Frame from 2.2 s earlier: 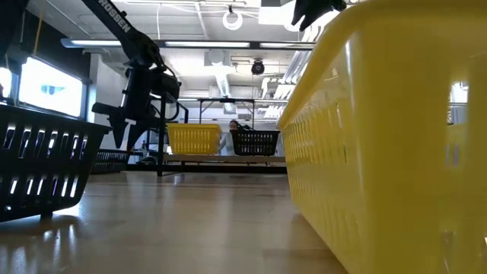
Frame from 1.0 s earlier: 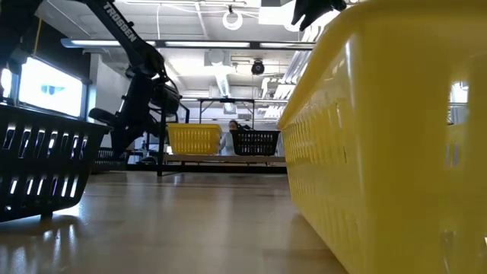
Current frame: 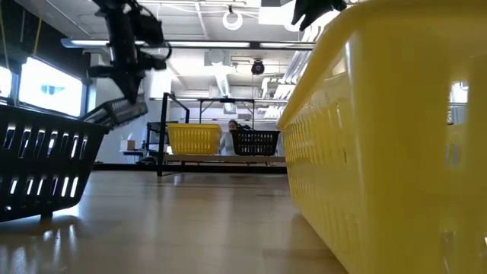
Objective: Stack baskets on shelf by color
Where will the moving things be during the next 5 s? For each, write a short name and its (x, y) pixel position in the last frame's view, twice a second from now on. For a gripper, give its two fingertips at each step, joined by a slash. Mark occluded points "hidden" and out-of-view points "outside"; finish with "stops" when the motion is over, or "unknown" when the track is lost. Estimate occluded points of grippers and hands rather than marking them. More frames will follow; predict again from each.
black slotted plastic basket: (113, 115) (149, 62) (174, 27) (178, 10) (180, 19) (190, 34) (198, 32) (205, 25) (212, 20) (220, 16) (231, 18)
robot's left gripper: (132, 101)/(133, 101) (159, 44)/(160, 44) (177, 11)/(177, 11) outside outside (163, 17)/(162, 17) (176, 4)/(175, 3) (178, 3)/(177, 3) outside outside (202, 10)/(187, 4)
robot's right gripper: (292, 32)/(299, 35) (292, 32)/(299, 35) (289, 25)/(294, 31) outside/(291, 2) outside outside outside outside outside outside (243, 7)/(243, 7)

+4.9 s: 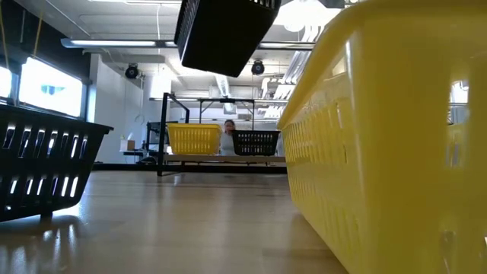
black slotted plastic basket: (228, 18) (243, 22) (259, 22) (263, 16) (257, 15) (253, 42) (252, 77) (252, 103) (254, 116) (254, 125) (254, 129)
robot's left gripper: (201, 8)/(188, 3) (202, 14)/(186, 10) (191, 22)/(176, 21) (184, 20)/(173, 20) (178, 14)/(172, 13) (176, 22)/(172, 20) (173, 28)/(171, 27) stops
robot's right gripper: (242, 7)/(242, 7) outside (262, 0)/(262, 0) outside (253, 14)/(253, 14) (251, 46)/(251, 46) (244, 79)/(244, 79) (251, 111)/(251, 111) (251, 123)/(251, 123) (252, 131)/(252, 131) (252, 132)/(252, 132)

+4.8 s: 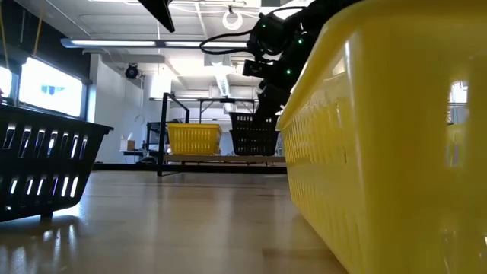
black slotted plastic basket: (254, 127) (254, 131) (254, 138) stops
yellow slotted plastic basket: (407, 143) (407, 143) (407, 143) (407, 143) (407, 143) (407, 143) (407, 143) (407, 143) (388, 108) (342, 57) (253, 42)
robot's left gripper: (172, 32)/(170, 29) (172, 32)/(170, 29) (172, 32)/(170, 29) (169, 31)/(168, 26) (163, 39)/(160, 34) (161, 41)/(156, 35) (160, 41)/(155, 34) (160, 41)/(155, 34) (161, 40)/(155, 34) (161, 41)/(156, 36) (164, 46)/(162, 46)
robot's right gripper: (252, 132)/(252, 132) (253, 132)/(253, 131) (253, 119)/(254, 117) (258, 91)/(261, 93) (286, 73)/(294, 83) (347, 44)/(365, 59) (420, 60)/(448, 75) (471, 139)/outside outside (347, 115)/(347, 115) (270, 80)/(270, 80)

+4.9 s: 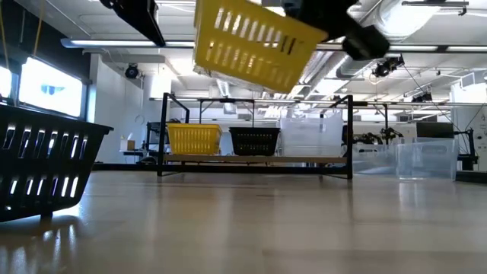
yellow slotted plastic basket: (256, 43) (232, 40) (221, 43) (223, 50) (217, 54) (208, 59) (200, 59) (195, 61) (193, 59) (196, 62) (199, 82)
robot's left gripper: (164, 46)/(162, 46) (163, 45)/(162, 47) (162, 46)/(162, 49) (168, 25)/(163, 24) (183, 21)/(176, 22) (198, 45)/(192, 51) (196, 62)/(190, 67) (190, 69)/(190, 70) (186, 56)/(186, 56) (199, 45)/(199, 45) (202, 74)/(202, 74)
robot's right gripper: (277, 82)/(277, 82) (241, 66)/(241, 66) (241, 61)/(241, 61) (245, 67)/(245, 67) (242, 72)/(242, 72) (235, 82)/(235, 82) (228, 72)/(228, 72) (223, 65)/(223, 65) (226, 43)/(234, 53) outside/(261, 9) (272, 0)/(278, 9)

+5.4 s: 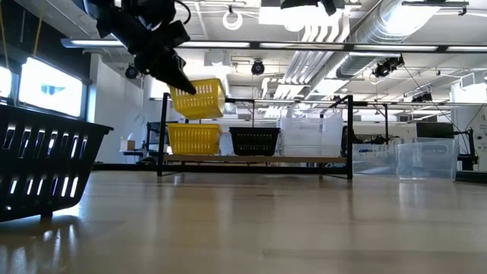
yellow slotted plastic basket: (196, 99) (199, 115) (199, 120) (196, 129) (195, 132) stops
robot's left gripper: (195, 92)/(195, 92) (195, 109)/(195, 109) (195, 114)/(195, 114) (194, 115)/(193, 115) (200, 99)/(200, 101) (219, 50)/(221, 45) (219, 40)/(222, 38) stops
robot's right gripper: (273, 4)/(279, 13) (273, 4)/(279, 13) (273, 4)/(279, 13) (273, 4)/(279, 13) (280, 11)/(285, 20) (335, 53)/(341, 57) (372, 69)/(377, 71) (408, 104)/(409, 107) (415, 115)/(410, 115) (425, 127)/(419, 127) (417, 146)/(412, 144)

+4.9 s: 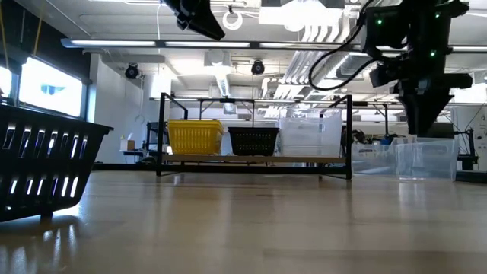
clear plastic bin: (408, 159) (408, 159) (416, 156) (438, 133) (419, 93) (382, 60) (352, 34) (321, 48) (312, 70) (311, 87) (309, 98)
robot's left gripper: (220, 38)/(223, 36) (220, 38)/(223, 37) (220, 38)/(222, 37) (219, 38)/(222, 38) (218, 40)/(221, 39) (213, 46)/(215, 45) stops
robot's right gripper: (416, 142)/(411, 140) (419, 163)/(413, 160) (427, 176)/(424, 174) (422, 155)/(422, 155) (404, 112)/(404, 112) (357, 72)/(357, 72) (326, 40)/(326, 40) (301, 53)/(301, 53) (296, 75)/(296, 75) (296, 95)/(296, 95) (296, 106)/(296, 106)

